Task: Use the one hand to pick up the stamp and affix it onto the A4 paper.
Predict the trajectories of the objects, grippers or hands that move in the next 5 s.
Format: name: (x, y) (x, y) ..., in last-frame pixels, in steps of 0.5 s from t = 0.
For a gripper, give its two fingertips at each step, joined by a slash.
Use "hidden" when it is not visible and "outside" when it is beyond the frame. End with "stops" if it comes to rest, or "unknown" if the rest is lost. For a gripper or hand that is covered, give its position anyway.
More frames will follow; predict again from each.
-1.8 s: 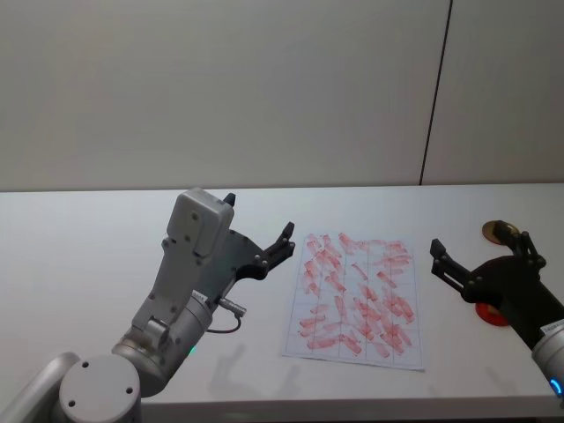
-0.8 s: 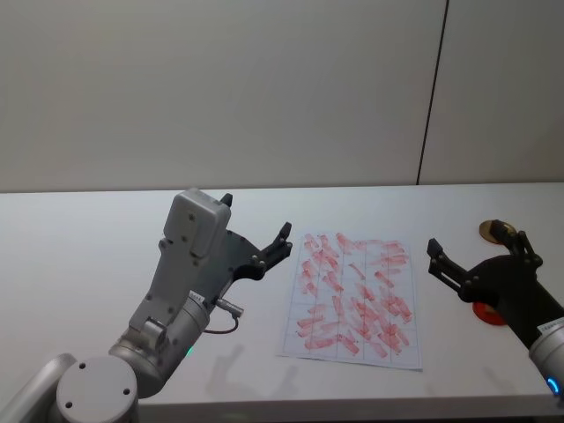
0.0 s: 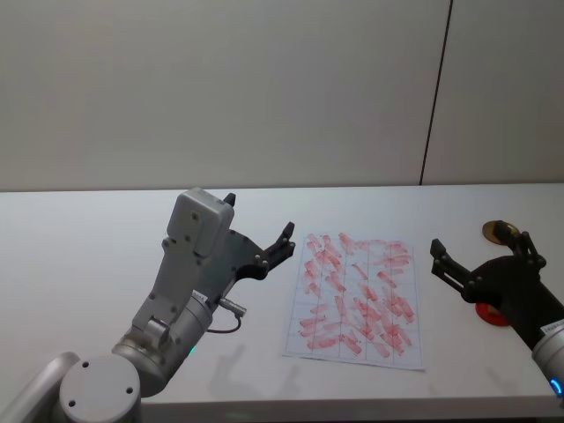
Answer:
robot's right gripper: (433, 248)/(491, 229) (433, 248)/(491, 229) (433, 248)/(492, 229) (446, 250)/(506, 235) (454, 244)/(511, 231) (462, 238)/(518, 230) (472, 246)/(526, 244) (470, 261)/(522, 263) (471, 279)/(510, 282) (481, 292)/(497, 294) (483, 292)/(494, 293)

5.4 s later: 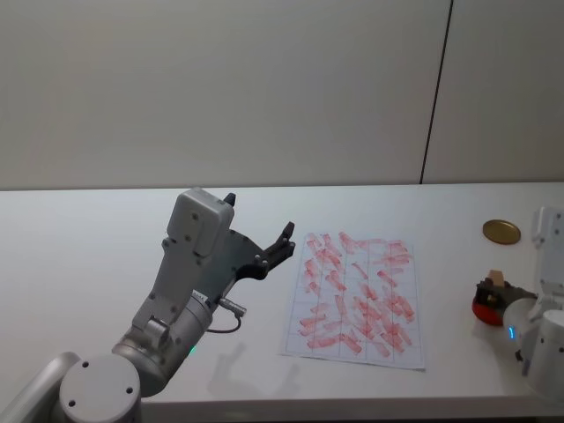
wooden stamp: (495, 288) (496, 294) (494, 300) (489, 304) (485, 299) (468, 282) (427, 283) (384, 305) (359, 321) (353, 326) (352, 327)
round red ink pad: (493, 308) (493, 308) (493, 311) (488, 312) (484, 306) (480, 304) (480, 305) (480, 306) stops
robot's right gripper: (485, 283)/(496, 285) (487, 288)/(499, 290) (483, 298)/(495, 300) (480, 307)/(491, 309) (478, 303)/(490, 305) (463, 275)/(475, 277) (418, 276)/(429, 277) (370, 308)/(381, 307) (347, 323)/(357, 321) (343, 329)/(354, 327) (343, 333)/(354, 331)

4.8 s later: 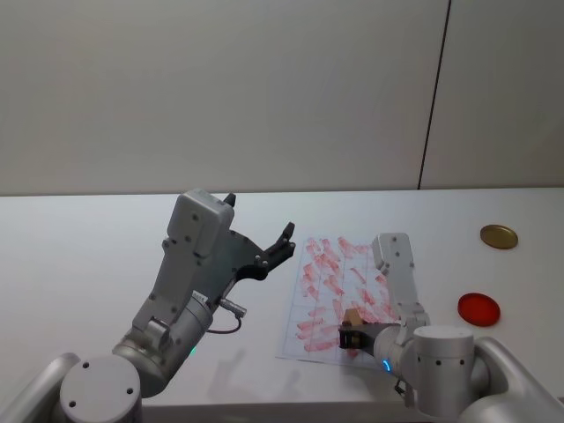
wooden stamp: (352, 327) (352, 328) (354, 327) (362, 306) (388, 283) (423, 268) (454, 261) (469, 279) (481, 288) stops
A4 paper with red marks: (353, 303) (353, 304) (356, 303) (359, 296) stops
robot's right gripper: (343, 331)/(354, 330) (344, 334)/(355, 333) (348, 335)/(359, 333) (356, 317)/(366, 316) (372, 255)/(384, 254) (417, 236)/(430, 236) (442, 261)/(454, 261) (458, 280)/(470, 280) (470, 288)/(481, 289) (455, 282)/(490, 286) (449, 255)/(501, 259)

